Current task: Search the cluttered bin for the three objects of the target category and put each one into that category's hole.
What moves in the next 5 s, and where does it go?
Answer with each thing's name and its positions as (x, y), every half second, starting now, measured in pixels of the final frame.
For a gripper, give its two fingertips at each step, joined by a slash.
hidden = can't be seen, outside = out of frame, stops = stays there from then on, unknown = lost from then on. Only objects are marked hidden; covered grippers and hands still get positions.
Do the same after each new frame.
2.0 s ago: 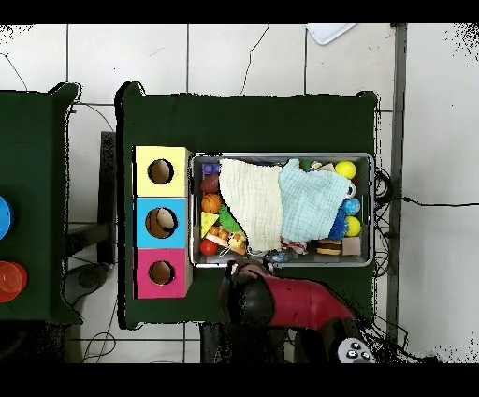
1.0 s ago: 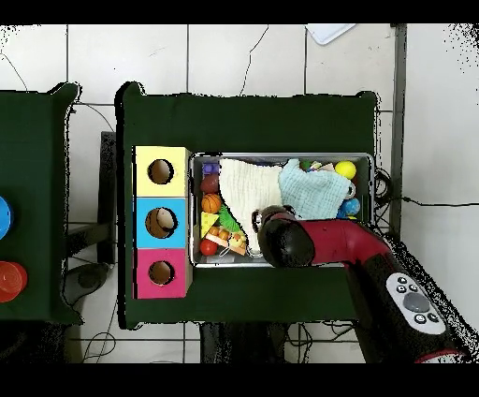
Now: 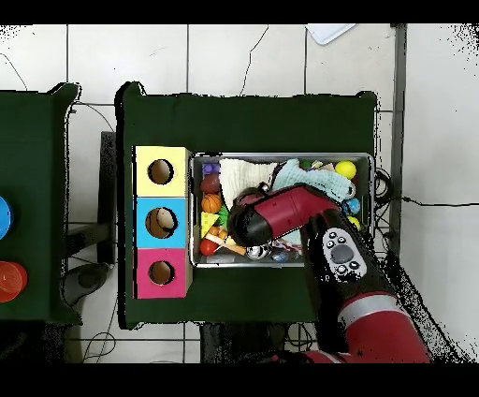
cream cloth: (249, 192) (248, 193) (247, 194) (239, 205) (228, 227) (220, 244) (219, 244) stops
gripper: (249, 192)/(260, 185) (255, 194)/(255, 194) (259, 197)/(259, 197) (243, 230)/(243, 230) (218, 257)/(218, 257) (199, 272)/(209, 269) (194, 263)/(208, 257) (201, 260)/(214, 254) (231, 245)/(244, 238) (264, 226)/(278, 220) (281, 212)/(295, 206)

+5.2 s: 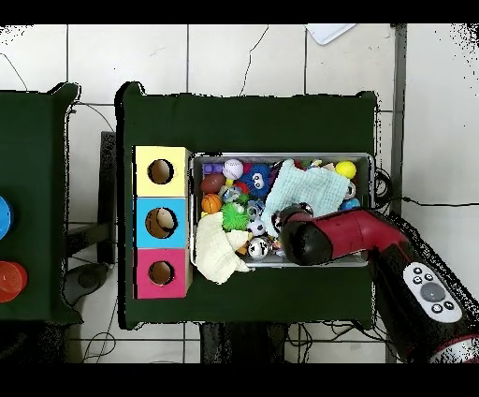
light blue cloth: (305, 200) (308, 194) (305, 197) (288, 208) (257, 218) (237, 219) stops
crumpled polka-dot wrapper: (291, 236) (291, 236) (290, 237) hidden hidden (259, 250) (258, 249) (257, 249) hidden (256, 248) (255, 252)
gripper: (280, 211)/(292, 205) (284, 202)/(290, 199) (285, 205)/(286, 205) (270, 227)/(271, 227) (242, 229)/(242, 229) (215, 220)/(215, 220) (210, 227)/(222, 218) (222, 230)/(234, 221) (256, 243)/(269, 235) (258, 251)/(270, 244) (243, 251)/(251, 246)

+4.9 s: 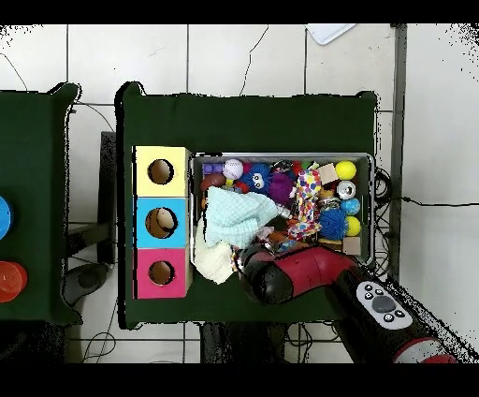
crumpled polka-dot wrapper: (255, 250) (253, 256) (260, 265) hidden (209, 254) (170, 241) (166, 227) (167, 202) (167, 184) (165, 168) (170, 161)
gripper: (242, 251)/(253, 244) (248, 253)/(248, 253) (261, 270)/(261, 270) (253, 298)/(253, 298) (202, 255)/(202, 255) (169, 249)/(169, 249) (166, 235)/(166, 235) (166, 211)/(166, 211) (165, 193)/(165, 193) (161, 177)/(161, 177) (169, 165)/(169, 165)

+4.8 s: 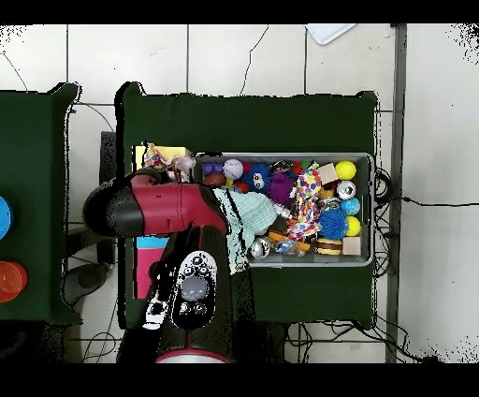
crumpled polka-dot wrapper: (168, 161) (173, 162) (173, 162) (174, 158) (174, 157) (174, 162) (174, 163) (174, 162) (171, 155) (164, 146) (157, 142)
gripper: (165, 170)/(165, 170) (171, 163)/(171, 163) (171, 163)/(171, 163) (168, 161)/(171, 161) (160, 159)/(176, 158) (167, 168)/(177, 168) (174, 170)/(174, 170) (175, 169)/(175, 169) (171, 161)/(171, 161) (165, 153)/(165, 153) (156, 149)/(156, 149)

